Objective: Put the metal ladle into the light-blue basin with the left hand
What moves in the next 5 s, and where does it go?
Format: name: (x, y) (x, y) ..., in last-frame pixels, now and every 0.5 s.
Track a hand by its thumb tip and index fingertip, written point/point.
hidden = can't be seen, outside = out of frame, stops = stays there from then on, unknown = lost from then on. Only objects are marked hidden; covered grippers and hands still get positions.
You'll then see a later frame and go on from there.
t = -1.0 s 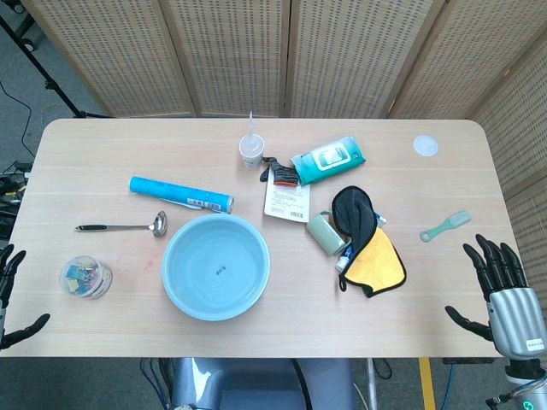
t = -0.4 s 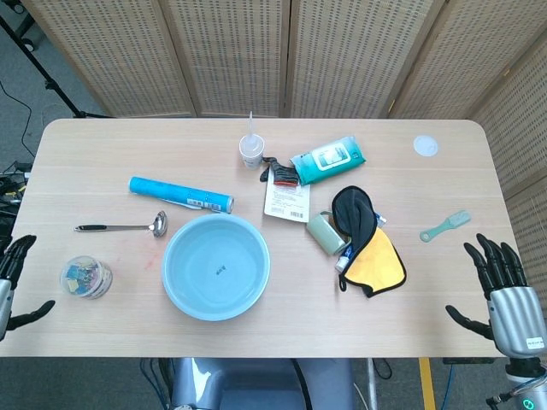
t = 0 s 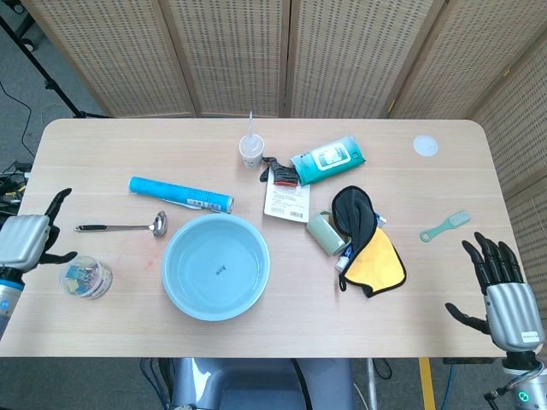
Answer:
metal ladle with black handle: (125, 226) (125, 226) (125, 226) (125, 225) (126, 223) (127, 220) (108, 215) (95, 214) (141, 225) (208, 245) (224, 262)
left robot hand: (76, 254)/(70, 190) (85, 234)/(86, 201) (97, 230)/(98, 210) (102, 232)/(103, 216) (101, 228)/(102, 217) (101, 218)/(101, 214) (75, 209)/(75, 205) (57, 206)/(57, 201) (106, 208)/(108, 202) (181, 219)/(188, 209) (205, 236)/(211, 226)
right robot hand: (446, 305)/(463, 242) (450, 300)/(467, 238) (453, 298)/(470, 236) (453, 299)/(470, 237) (453, 299)/(471, 237) (452, 300)/(471, 237) (450, 302)/(468, 239) (449, 304)/(469, 240) (455, 303)/(479, 237) (460, 300)/(486, 235) (461, 300)/(487, 235)

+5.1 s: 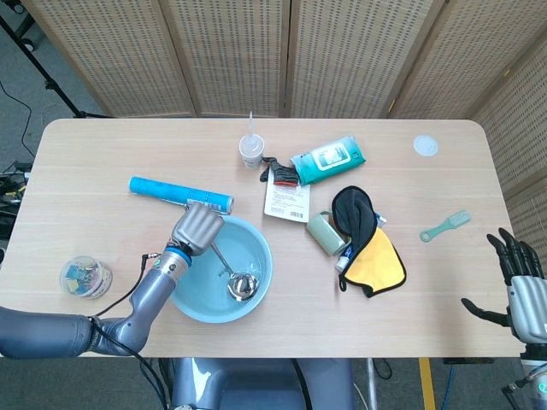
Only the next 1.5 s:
metal ladle with black handle: (226, 265) (223, 253) (227, 245) (208, 237)
left robot hand: (208, 238)/(215, 228) (205, 231)/(212, 220) (205, 225)/(212, 214) (187, 216)/(194, 203)

